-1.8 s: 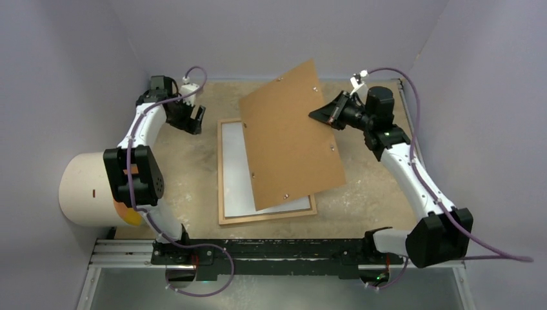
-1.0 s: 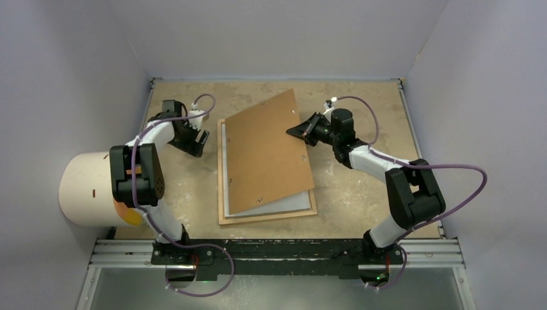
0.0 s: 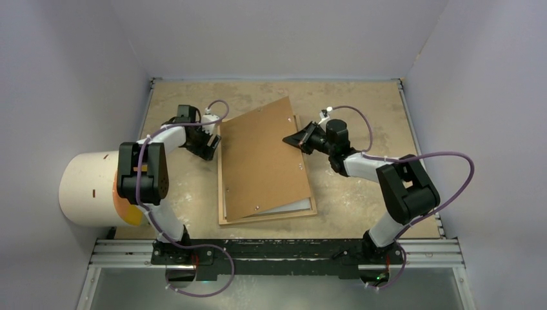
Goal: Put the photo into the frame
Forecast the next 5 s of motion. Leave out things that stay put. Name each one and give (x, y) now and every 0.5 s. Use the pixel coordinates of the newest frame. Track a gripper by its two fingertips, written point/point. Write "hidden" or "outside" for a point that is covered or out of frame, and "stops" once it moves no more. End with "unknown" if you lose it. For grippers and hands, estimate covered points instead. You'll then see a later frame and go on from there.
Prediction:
brown backing board: (262, 154) (263, 155) (262, 155) (262, 155) (263, 156) (263, 159) (262, 160) (262, 163) (262, 166) stops
robot's left gripper: (197, 150)/(212, 158) (200, 149)/(214, 158) (202, 149)/(216, 158) (202, 149)/(216, 158) (203, 150)/(217, 158) (203, 150)/(217, 158) (202, 150)/(216, 158) (202, 150)/(216, 159) (201, 151)/(216, 160) (203, 153)/(217, 161) (213, 162)/(222, 168)
robot's right gripper: (284, 139)/(284, 139) (286, 141)/(286, 141) (284, 141)/(284, 141) (284, 141)/(284, 141) (285, 143)/(285, 143) (286, 146)/(286, 146) (272, 144)/(287, 152) (274, 153)/(296, 154) (280, 148)/(302, 148) (264, 147)/(282, 147) (235, 185)/(245, 184)

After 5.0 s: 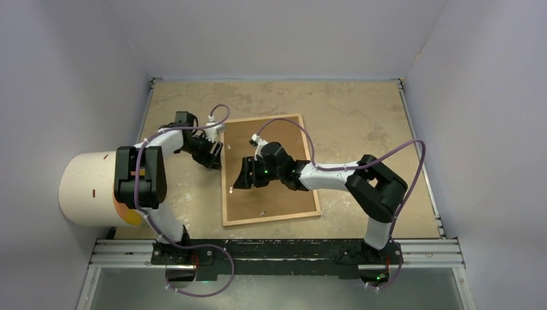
robot's right gripper: (235, 185)/(245, 183) (233, 188)/(241, 187) (228, 191)/(233, 190) (226, 190)/(231, 190) (225, 194)/(229, 193) (234, 184)/(239, 183) (230, 188)/(233, 188) (226, 188)/(230, 187) stops

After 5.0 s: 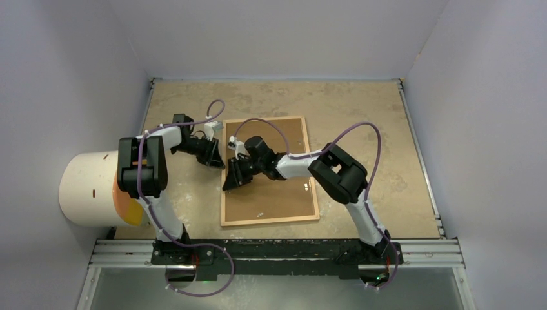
robot's right gripper: (224, 188)/(227, 187) (235, 145)/(240, 145) (229, 143)/(235, 143) (227, 144)/(232, 144) (225, 146)/(230, 145) (225, 145)/(229, 146) (228, 146)/(232, 148) (224, 149)/(229, 150) (223, 148)/(228, 149) (223, 147)/(229, 149) (275, 118)/(289, 127)

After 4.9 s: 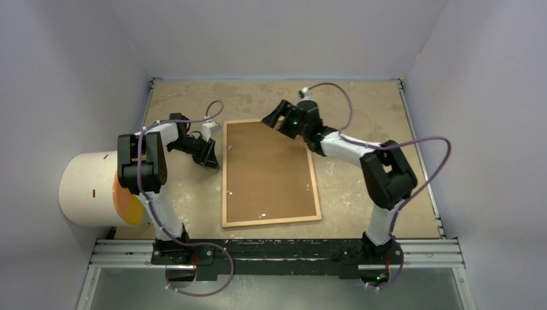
robot's left gripper: (217, 166)/(219, 167) (224, 175)/(226, 178) (225, 178)/(227, 181) (218, 168)/(220, 169) (222, 167)/(224, 168) (225, 167)/(227, 167) (225, 167)/(228, 167) (225, 167)/(228, 167) (225, 167)/(228, 168) (222, 168)/(224, 170) (224, 175)/(227, 178)
robot's right gripper: (263, 121)/(276, 128) (296, 128)/(312, 138) (279, 118)/(294, 125) (227, 146)/(238, 149) (225, 144)/(235, 148) (223, 147)/(233, 151) (224, 149)/(234, 152) (224, 147)/(233, 150) (223, 146)/(231, 150) (237, 137)/(250, 142) (303, 122)/(318, 133)

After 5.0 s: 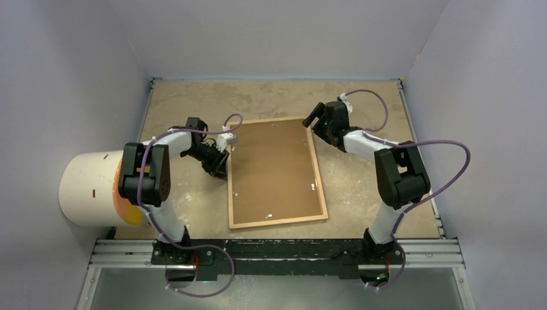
wooden picture frame: (273, 170) (282, 161) (279, 161) (279, 161) (279, 161) (280, 159) (292, 168) (296, 171) stops
brown backing board: (273, 170) (282, 161) (279, 161) (279, 161) (279, 161) (280, 159) (292, 168) (296, 171) stops
robot's left gripper: (224, 175)/(227, 178) (235, 179)/(238, 184) (244, 194)/(246, 200) (212, 128)/(220, 137) (213, 134)/(220, 139) (216, 138)/(221, 143) (230, 164)/(232, 170) (221, 166)/(230, 173) (237, 170)/(240, 172) stops
robot's right gripper: (303, 123)/(318, 134) (285, 113)/(300, 121) (263, 108)/(282, 113) (308, 126)/(328, 136) (318, 169)/(337, 181) (320, 160)/(337, 172) (334, 141)/(350, 154) (332, 122)/(349, 135) (270, 139)/(284, 147) (240, 151)/(251, 156) (239, 157)/(249, 161)

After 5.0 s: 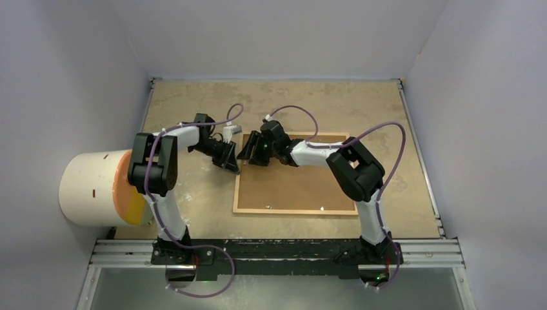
wooden picture frame: (296, 171) (296, 171) (296, 171) (296, 171) (296, 171) (296, 171) (296, 171) (296, 171) (296, 171) (281, 162) (279, 159)
brown backing board: (296, 171) (296, 171) (296, 171) (296, 171) (296, 171) (296, 171) (296, 171) (296, 171) (296, 171) (281, 162) (279, 159)
robot's left gripper: (237, 172)/(239, 172) (237, 172)/(239, 172) (237, 172)/(239, 172) (237, 172)/(239, 172) (237, 172)/(238, 173) (236, 172)/(237, 173) (232, 174)/(233, 174) (224, 175)/(227, 177) (232, 182)/(234, 186) (233, 201)/(236, 209) (218, 140)/(224, 149)
robot's right gripper: (238, 157)/(248, 162) (237, 159)/(246, 163) (236, 159)/(244, 164) (235, 158)/(243, 163) (235, 158)/(244, 163) (238, 151)/(247, 156) (237, 148)/(248, 153) (329, 114)/(342, 130) (340, 131)/(353, 148) (291, 103)/(306, 113) (317, 103)/(336, 114)

